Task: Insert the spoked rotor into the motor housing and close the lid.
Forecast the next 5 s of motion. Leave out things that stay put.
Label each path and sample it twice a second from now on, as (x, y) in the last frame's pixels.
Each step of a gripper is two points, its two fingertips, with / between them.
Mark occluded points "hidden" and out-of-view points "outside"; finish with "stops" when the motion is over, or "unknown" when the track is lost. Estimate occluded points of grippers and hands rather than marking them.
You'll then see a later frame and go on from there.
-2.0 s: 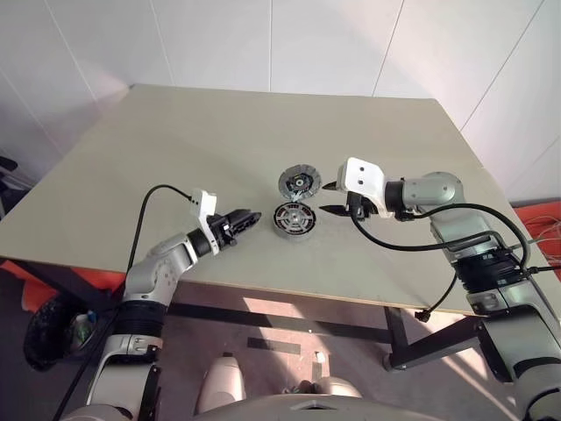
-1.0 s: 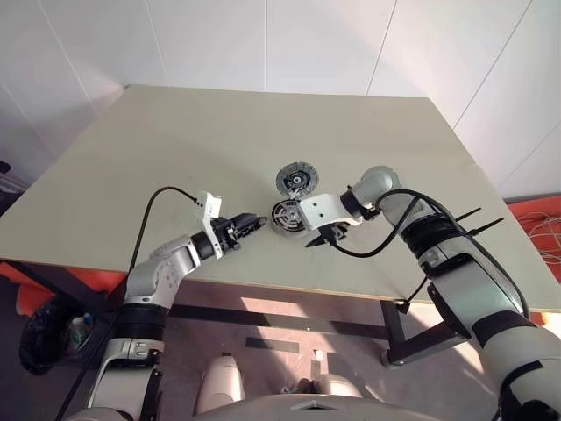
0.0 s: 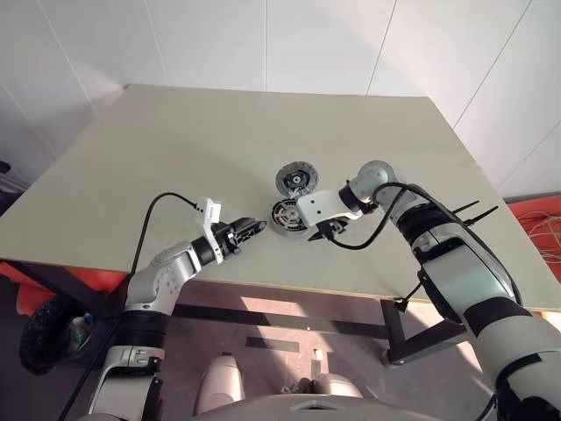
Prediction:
round motor housing with spoked rotor: (291, 218) (291, 218) (291, 219) (289, 218) (299, 219) (310, 220) (291, 220) (281, 214) (288, 209) (286, 207) (284, 205)
round grey motor lid: (296, 179) (295, 179) (294, 180) (292, 183) (304, 183) (323, 185) (317, 190) (313, 197) (326, 202) (321, 199) (316, 196)
left gripper: (266, 221)/(266, 224) (264, 220)/(266, 223) (268, 220)/(268, 224) (270, 222)/(272, 225) (275, 223)/(276, 227) (278, 228)/(279, 230) (279, 230)/(280, 234) (276, 234)/(277, 237) (275, 232)/(277, 235) stops
right gripper: (308, 240)/(304, 217) (304, 243)/(300, 219) (301, 236)/(296, 219) (299, 232)/(295, 221) (307, 232)/(303, 221) (311, 234)/(308, 220) (290, 231)/(289, 218) (274, 220)/(278, 211) (275, 210)/(279, 203) (272, 206)/(276, 200) (262, 194)/(266, 188)

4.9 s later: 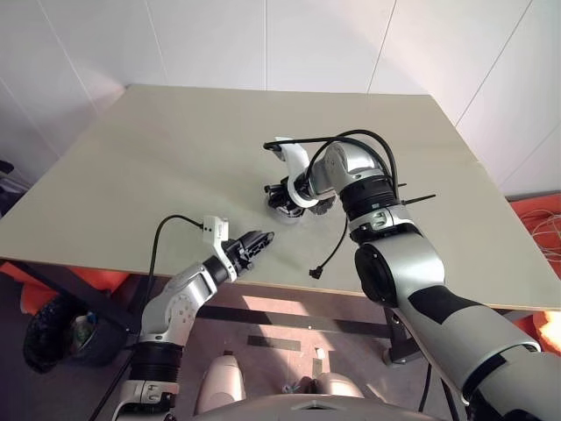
round grey motor lid: (318, 197) (312, 191) (308, 188) (308, 188) (303, 188) (293, 192) (286, 198) (280, 203) stops
left gripper: (273, 232)/(274, 234) (270, 229)/(271, 231) (258, 220)/(260, 223) (240, 206)/(241, 208) (241, 204)/(242, 207) (238, 201)/(240, 204) (231, 195)/(232, 197) (224, 189)/(225, 191) (227, 183)/(229, 186) (231, 188)/(231, 190) (238, 190)/(239, 193)
right gripper: (269, 203)/(273, 197) (242, 168)/(246, 163) (256, 127)/(258, 123) (329, 156)/(332, 153) (313, 180)/(315, 177) (295, 183)/(298, 180) (289, 187)/(292, 185) (284, 191)/(287, 189) (289, 188)/(292, 185) (280, 195)/(288, 188) (267, 203)/(282, 188)

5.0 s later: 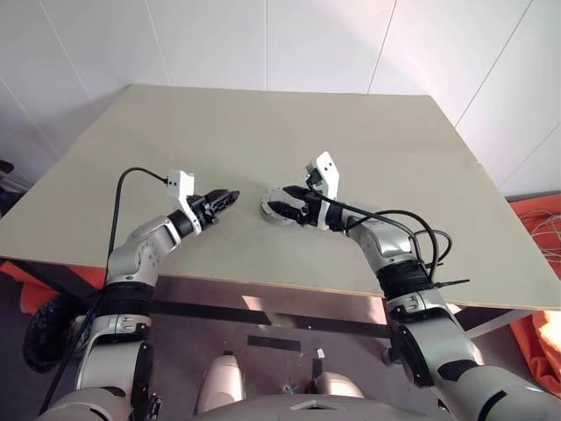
right gripper: (267, 203)/(282, 188) (264, 207)/(284, 189) (264, 206)/(283, 187) (262, 207)/(282, 188) (271, 200)/(280, 190) (267, 185)/(282, 174) (260, 200)/(279, 181) (265, 207)/(283, 188) (266, 206)/(283, 188) (266, 205)/(283, 188) (266, 202)/(284, 184)

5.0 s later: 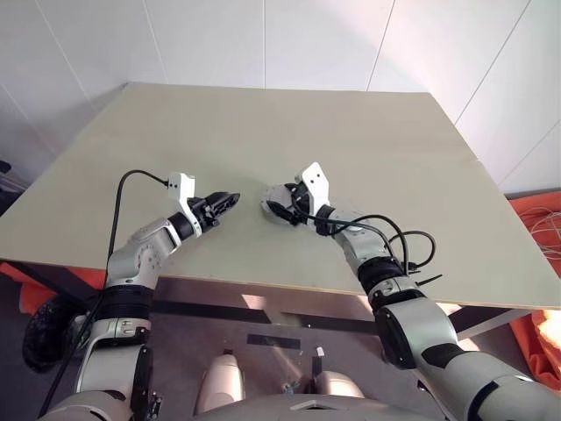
left gripper: (239, 193)/(240, 196) (238, 193)/(239, 196) (259, 167)/(261, 169) (271, 181)/(273, 183) (276, 192)/(277, 195) (271, 196)/(273, 198) (268, 198)/(270, 200) (270, 200)/(271, 202) (271, 202)/(272, 204) (273, 203)/(274, 206) (275, 204)/(276, 207)
right gripper: (266, 202)/(284, 184) (266, 203)/(284, 184) (266, 203)/(284, 184) (267, 203)/(284, 184) (268, 203)/(285, 184) (269, 203)/(287, 184) (269, 202)/(288, 183) (269, 199)/(288, 179) (268, 195)/(289, 175) (278, 189)/(294, 172) (302, 196)/(303, 193)

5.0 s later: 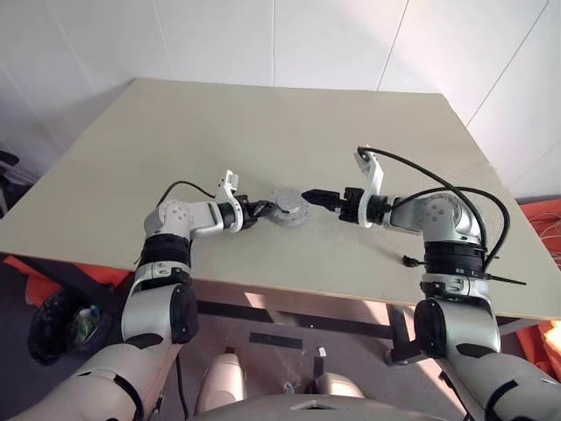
round motor housing with spoked rotor: (288, 208) (291, 208) (293, 208) (295, 208) (295, 208) (294, 208) (287, 206) (281, 204) (278, 203) (272, 201) (269, 200)
round grey motor lid: (288, 203) (291, 203) (293, 203) (295, 203) (295, 203) (294, 203) (287, 201) (281, 199) (278, 198) (271, 197) (268, 195)
left gripper: (275, 204)/(276, 207) (272, 205)/(272, 208) (272, 205)/(273, 208) (278, 194)/(279, 197) (285, 197)/(285, 199) (285, 198)/(286, 201) (280, 198)/(281, 200) (277, 195)/(278, 197) (276, 192)/(277, 195) (272, 189)/(273, 192) (270, 186)/(271, 189)
right gripper: (302, 196)/(303, 193) (294, 199)/(297, 197) (297, 200)/(299, 197) (299, 198)/(301, 196) (303, 198)/(304, 196) (294, 202)/(298, 206) (283, 198)/(289, 209) (279, 188)/(285, 207) (275, 185)/(282, 206) (270, 185)/(277, 203) (271, 187)/(277, 201)

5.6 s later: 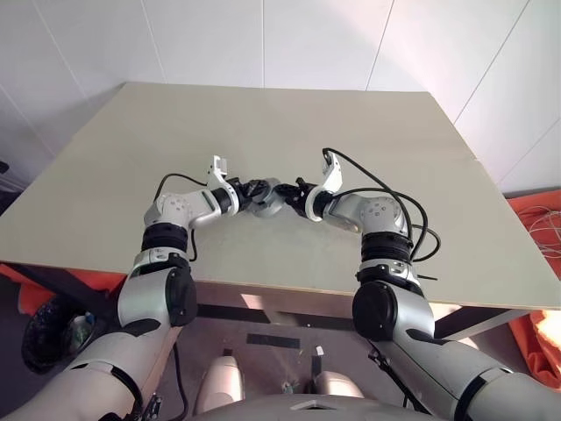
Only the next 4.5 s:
round motor housing with spoked rotor: (266, 199) (267, 186) (268, 172) (272, 160) (279, 160) (279, 160) (277, 159) (273, 158) (264, 164) (260, 163)
round grey motor lid: (265, 193) (266, 180) (267, 165) (271, 153) (278, 153) (278, 153) (276, 152) (273, 151) (264, 155) (260, 154)
left gripper: (267, 182)/(268, 186) (258, 175)/(259, 178) (247, 165)/(248, 168) (240, 162)/(241, 165) (240, 164)/(242, 167) (244, 166)/(246, 169) (249, 165)/(251, 172) (249, 149)/(253, 173) (252, 146)/(258, 174) (255, 146)/(259, 170)
right gripper: (273, 189)/(276, 197) (277, 176)/(278, 186) (279, 162)/(279, 174) (285, 151)/(284, 163) (293, 150)/(291, 163) (293, 150)/(291, 163) (291, 149)/(289, 162) (287, 147)/(286, 161) (278, 152)/(277, 167) (273, 151)/(273, 166)

